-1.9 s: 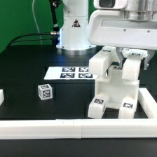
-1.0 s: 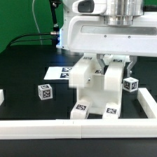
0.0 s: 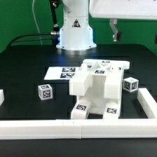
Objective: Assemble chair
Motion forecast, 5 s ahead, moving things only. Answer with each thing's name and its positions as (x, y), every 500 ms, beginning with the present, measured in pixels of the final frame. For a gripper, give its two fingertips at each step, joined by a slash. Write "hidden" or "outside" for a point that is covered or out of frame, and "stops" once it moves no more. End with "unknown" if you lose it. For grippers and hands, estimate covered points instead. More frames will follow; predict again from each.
white tagged cube nut: (131, 85) (131, 85) (131, 85) (131, 85) (131, 85) (131, 85) (131, 85) (131, 85) (131, 85) (135, 81) (142, 57)
gripper: (122, 40)/(154, 42) (124, 43)/(155, 46) (134, 42)/outside (137, 42)/outside (138, 44)/outside (136, 55)/(155, 62) (131, 72)/(149, 78) (129, 79)/(147, 87) (129, 80)/(146, 87) (135, 81)/(143, 84) (146, 49)/(154, 50)

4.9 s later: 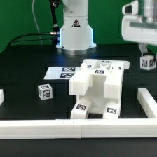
white tagged cube nut: (148, 63) (120, 37) (111, 43) (76, 52) (58, 55) (45, 55) (37, 57) (26, 63) (14, 73) (16, 79) (20, 83)
gripper: (148, 58)/(156, 60) (115, 29)/(124, 28) (109, 42)/(118, 42) (68, 50)/(76, 50) (64, 53)/(73, 53) (41, 52)/(50, 51) (41, 53)/(50, 53) (15, 62)/(25, 62) (11, 67)/(20, 67) (12, 78)/(21, 78) (14, 79)/(26, 79)

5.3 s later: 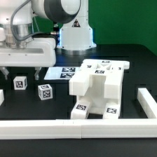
white tagged cube nut: (20, 83) (20, 83) (20, 83) (20, 83) (20, 83) (20, 80) (21, 74) (24, 80) (20, 82) (18, 81) (17, 82)
gripper: (11, 79)/(32, 79) (8, 78)/(31, 77) (8, 78)/(31, 78) (8, 79)/(31, 78) (9, 81)/(31, 82) (15, 81)/(26, 82) (17, 73)/(26, 73) (20, 79)/(29, 79) (13, 83)/(23, 83) (14, 82)/(23, 84) (8, 82)/(29, 85)

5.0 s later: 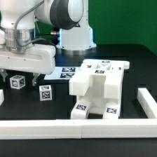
white tagged cube nut: (17, 82) (17, 82) (17, 82) (17, 82) (17, 82) (17, 82) (17, 82) hidden hidden (9, 57) (12, 55)
gripper: (8, 82)/(29, 85) (7, 79)/(28, 81) (6, 79)/(27, 79) (4, 77)/(21, 82) (6, 73)/(22, 77) (6, 71)/(24, 74) (7, 72)/(24, 77) (9, 74)/(24, 81) (13, 76)/(19, 79) (9, 58)/(16, 60) (7, 58)/(16, 59)

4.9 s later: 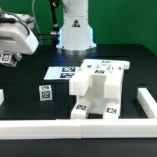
white tagged cube nut: (8, 59) (24, 42) (28, 43) (55, 42) (82, 41) (100, 44) (112, 51) (117, 57) (116, 60) (116, 63) (116, 63)
gripper: (7, 58)/(15, 59) (24, 43)/(34, 43) (27, 45)/(37, 46) (66, 42)/(78, 42) (77, 44)/(90, 44) (94, 48)/(107, 48) (108, 55)/(121, 55) (110, 62)/(123, 63) (110, 63)/(123, 63) (109, 67)/(122, 67) (109, 67)/(122, 67)

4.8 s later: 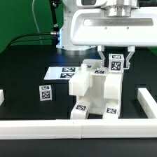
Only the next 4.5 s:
gripper: (109, 67)/(122, 67) (101, 67)/(130, 68) (99, 58)/(130, 59) (102, 56)/(133, 59) (106, 61)/(137, 64) (115, 61)/(128, 63) (116, 61)/(128, 63) (117, 62)/(124, 64) (114, 61)/(128, 65) (107, 63)/(135, 65)

